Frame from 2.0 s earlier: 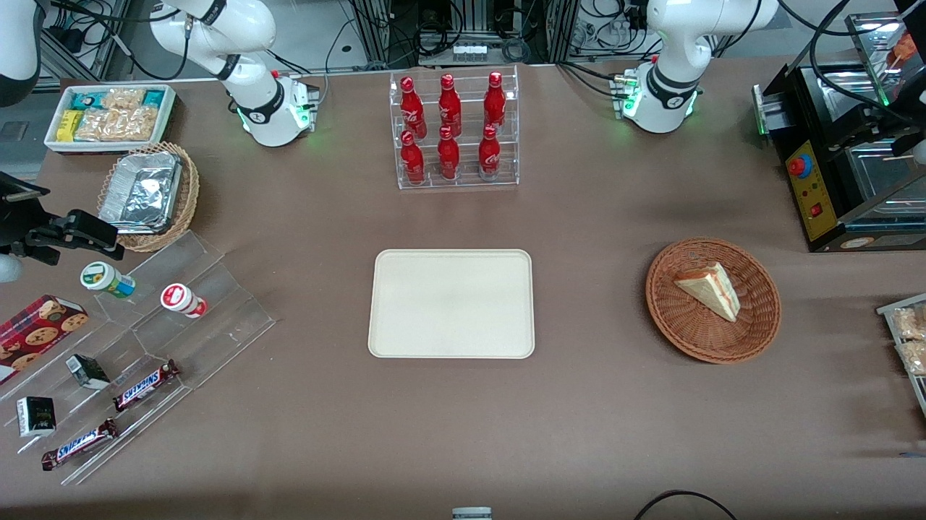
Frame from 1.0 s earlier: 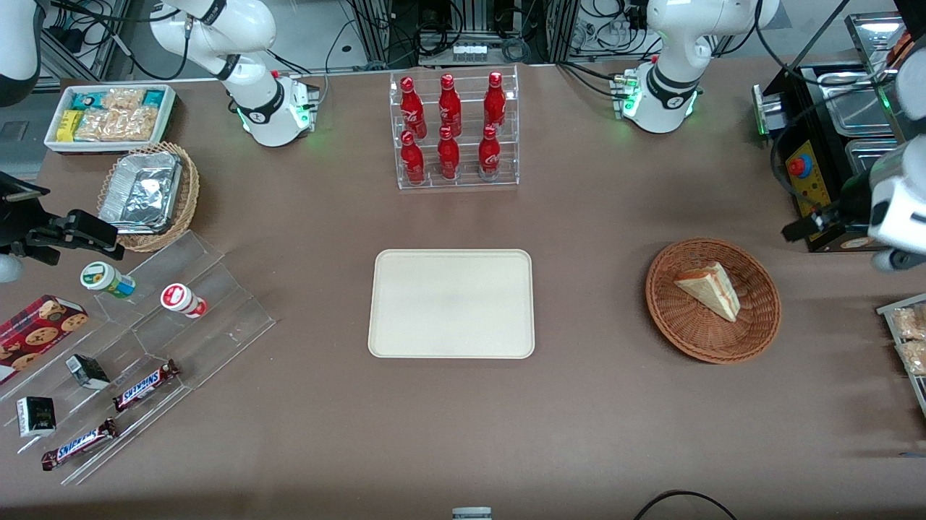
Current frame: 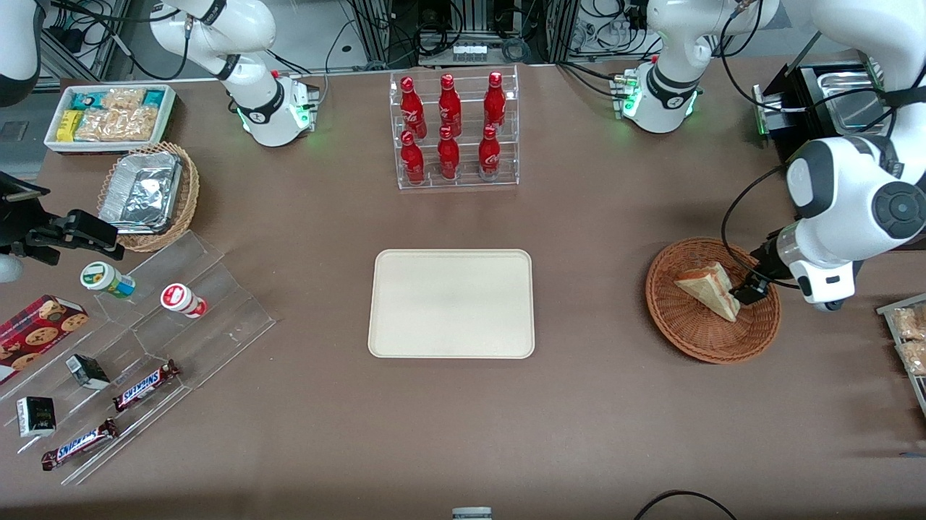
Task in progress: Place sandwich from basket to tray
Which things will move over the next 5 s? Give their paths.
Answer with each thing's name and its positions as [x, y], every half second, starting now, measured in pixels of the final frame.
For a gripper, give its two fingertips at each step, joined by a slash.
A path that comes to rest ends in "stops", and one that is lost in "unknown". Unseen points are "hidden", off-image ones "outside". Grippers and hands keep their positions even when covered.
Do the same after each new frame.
triangular sandwich: [710, 289] [710, 289] [710, 289] [709, 290] [695, 290] [658, 291] [622, 292] [551, 299] [504, 299] stops
gripper: [734, 293]/[753, 258] [719, 304]/[733, 269] [709, 299]/[724, 265] [705, 292]/[715, 271] [704, 280]/[710, 270] [697, 267]/[706, 258] [629, 264]/[640, 256] [540, 270]/[548, 267] [499, 272]/[505, 270] [497, 281]/[503, 280] [494, 285]/[501, 283]

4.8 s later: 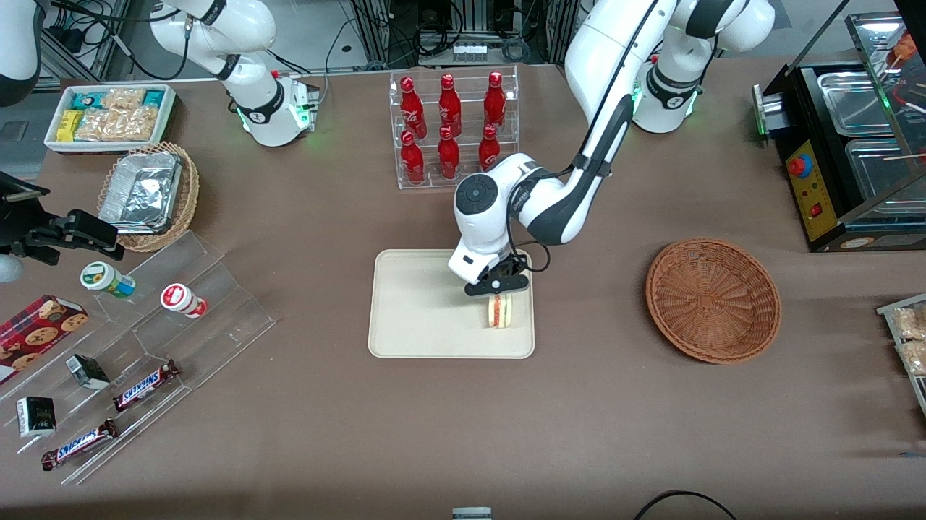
gripper: [497, 283]/[503, 282] [487, 286]/[508, 283] [472, 291]/[511, 285] [495, 276]/[539, 264] [569, 255]/[618, 234] [651, 227]/[703, 206] [706, 230]/[760, 208] [704, 229]/[756, 209] [684, 243]/[736, 224] [711, 251]/[760, 231] [735, 235]/[785, 217]

